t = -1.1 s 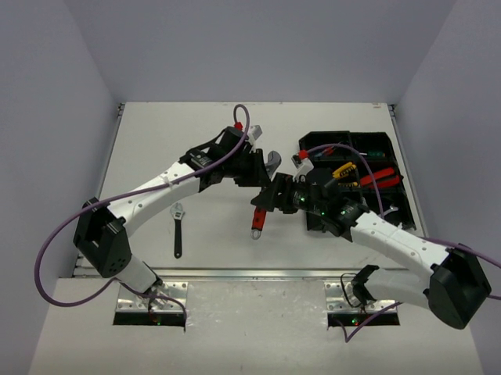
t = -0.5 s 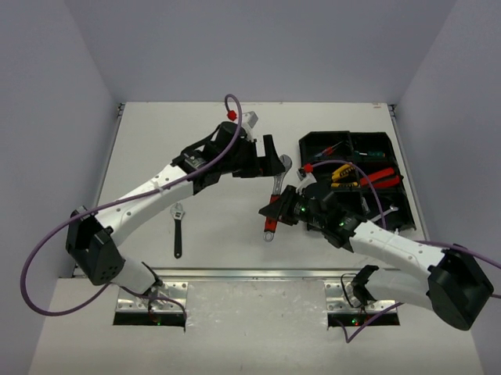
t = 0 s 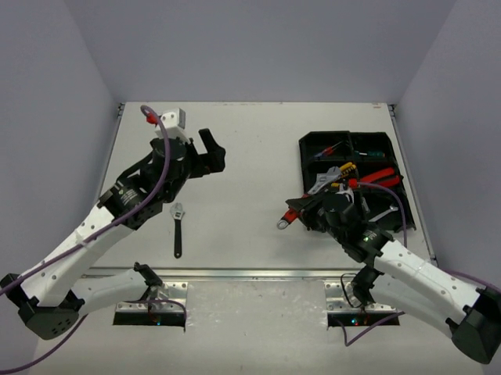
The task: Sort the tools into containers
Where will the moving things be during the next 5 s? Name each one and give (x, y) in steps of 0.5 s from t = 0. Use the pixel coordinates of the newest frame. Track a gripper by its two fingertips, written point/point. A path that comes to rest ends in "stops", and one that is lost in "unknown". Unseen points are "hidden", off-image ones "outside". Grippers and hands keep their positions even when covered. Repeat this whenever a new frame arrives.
red-handled adjustable wrench: (310, 197) (328, 204) (328, 206) (321, 211) (315, 214) stops
black-handled adjustable wrench: (178, 230) (178, 230) (178, 230) (178, 230) (178, 230) (178, 230) (182, 228) (188, 225) (199, 217) (205, 212) (207, 211)
robot's left gripper: (193, 152)/(224, 150) (174, 181)/(205, 182) (175, 184)/(206, 185) (176, 184)/(206, 186) (158, 187)/(187, 181) (162, 210)/(188, 201) (171, 226)/(194, 218) (187, 223)/(193, 221) (199, 217)/(203, 215) (204, 211)/(209, 209) (204, 210)/(210, 208)
robot's right gripper: (288, 202)/(289, 204) (312, 206)/(312, 209) (307, 207)/(307, 210) (303, 199)/(307, 220) (299, 183)/(305, 209) (285, 168)/(300, 185) (288, 179)/(307, 186) (289, 182)/(308, 187) (289, 181)/(309, 187) (291, 181)/(310, 186) (296, 185)/(315, 188)

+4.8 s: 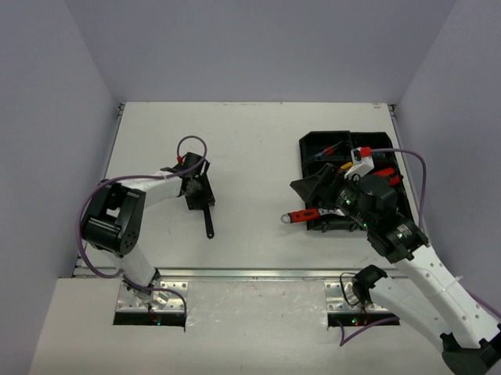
black-handled adjustable wrench: (207, 211) (207, 211) (207, 211) (215, 215) (226, 211) (238, 206) hidden hidden hidden hidden hidden
robot's left gripper: (205, 210)/(212, 208) (205, 211)/(207, 211) (207, 208)/(210, 208) (213, 211)/(216, 211) (230, 201)/(232, 200) (215, 200)/(239, 194) (169, 174)/(199, 166) (165, 192)/(196, 189) (168, 192)/(198, 191) (168, 192)/(198, 190) (137, 188)/(167, 176)
robot's right gripper: (293, 183)/(312, 188) (298, 186)/(316, 188) (287, 197)/(306, 197) (253, 222)/(268, 219) (229, 230)/(239, 228) (227, 224)/(227, 224) (279, 204)/(279, 204) (311, 214)/(311, 214) (319, 218)/(320, 222) (310, 184)/(322, 206) (329, 182)/(362, 182)

